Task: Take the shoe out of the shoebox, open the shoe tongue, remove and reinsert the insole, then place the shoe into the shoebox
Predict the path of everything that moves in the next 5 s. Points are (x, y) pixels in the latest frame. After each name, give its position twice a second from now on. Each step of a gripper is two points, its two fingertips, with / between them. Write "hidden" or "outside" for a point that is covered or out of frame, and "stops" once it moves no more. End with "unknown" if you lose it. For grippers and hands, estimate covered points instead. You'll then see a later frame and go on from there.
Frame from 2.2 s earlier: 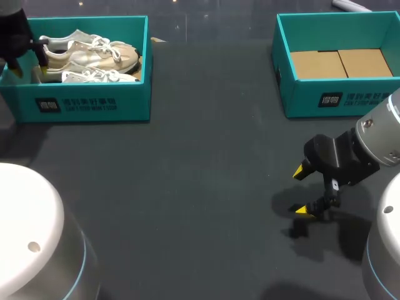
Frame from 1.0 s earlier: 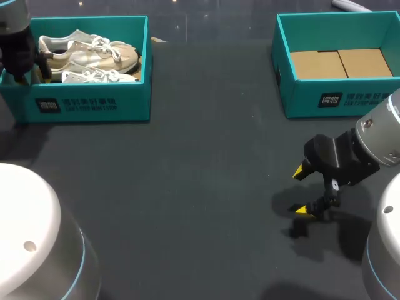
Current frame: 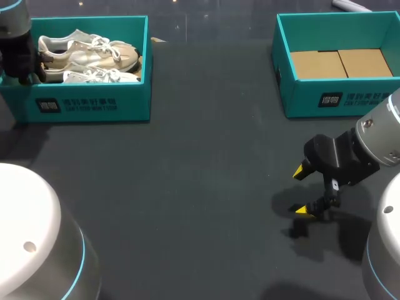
white and black sneaker: (88, 81) (84, 74) (81, 69) (75, 59) (71, 43) (72, 29) (76, 30) (84, 42) (102, 60) (126, 90) (149, 120)
robot's left gripper: (40, 89)/(32, 89) (35, 84)/(32, 85) (30, 77)/(26, 77) (24, 64)/(20, 64) (17, 45)/(13, 45) (7, 24)/(3, 24) (15, 35)/(11, 35) (13, 40)/(8, 39) (41, 67)/(37, 67) (78, 113)/(73, 113) (81, 115)/(76, 114)

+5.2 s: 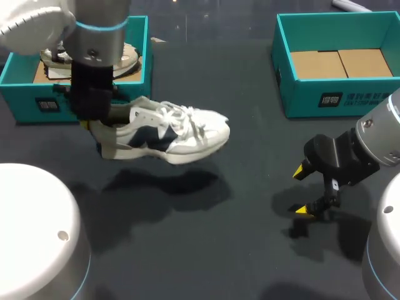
white and black sneaker: (159, 132) (187, 161) (199, 174) (203, 183) (205, 189) stops
robot's left gripper: (95, 130)/(91, 130) (127, 157)/(123, 157) (137, 174)/(133, 174) (140, 178)/(136, 178) (143, 183)/(139, 183) (145, 186)/(141, 186) (147, 187)/(143, 187) (148, 186)/(143, 186) (169, 174)/(139, 178) (164, 153)/(129, 169) (151, 149)/(119, 170)

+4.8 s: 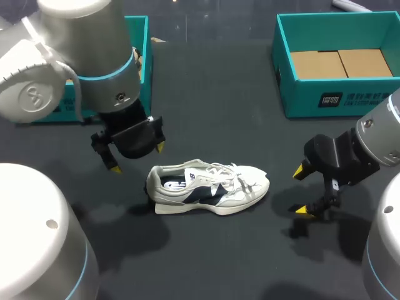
robot's left gripper: (154, 151)/(120, 170) (138, 147)/(112, 175) (122, 149)/(107, 183) (118, 152)/(109, 186) (108, 166)/(104, 198) (106, 164)/(105, 193) (115, 171)/(115, 200) (117, 174)/(117, 203) (126, 176)/(126, 204) (138, 178)/(137, 205) (148, 179)/(147, 207)

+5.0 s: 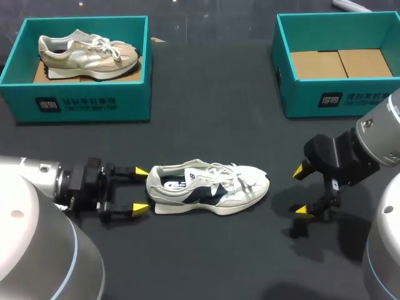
robot's left gripper: (148, 179)/(147, 207) (157, 180)/(156, 207) (164, 178)/(163, 206) (174, 178)/(172, 206) (181, 180)/(179, 207) stops
robot's right gripper: (299, 214)/(296, 182) (299, 214)/(296, 182) (299, 214)/(296, 182) (299, 214)/(296, 182) (299, 214)/(296, 182) (299, 214)/(296, 182) (299, 214)/(296, 182) (291, 204)/(295, 175) (266, 187)/(289, 165) (250, 180)/(283, 164) (235, 178)/(274, 164)

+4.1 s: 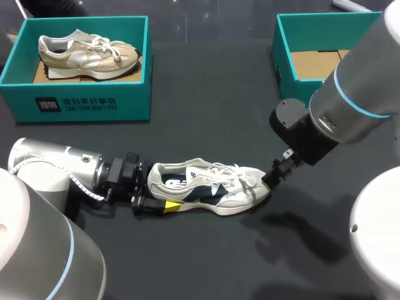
robot's right gripper: (265, 187)/(290, 165) (246, 178)/(281, 165) (234, 177)/(273, 164) (211, 172)/(254, 166) (192, 177)/(236, 169) (184, 180)/(227, 170) (178, 180)/(220, 170) (169, 174)/(208, 166) (166, 178)/(203, 168) (174, 174)/(208, 163) (179, 179)/(211, 167)

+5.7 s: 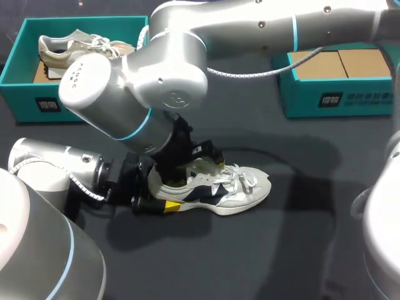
robot's right gripper: (191, 182)/(220, 168) (196, 181)/(225, 168) (198, 179)/(227, 166) (199, 184)/(222, 172) (210, 175)/(212, 174) (212, 173)/(213, 173) (213, 173)/(214, 173) (227, 166)/(229, 166) (237, 164)/(238, 164) (239, 166)/(240, 166) (249, 170)/(250, 170)

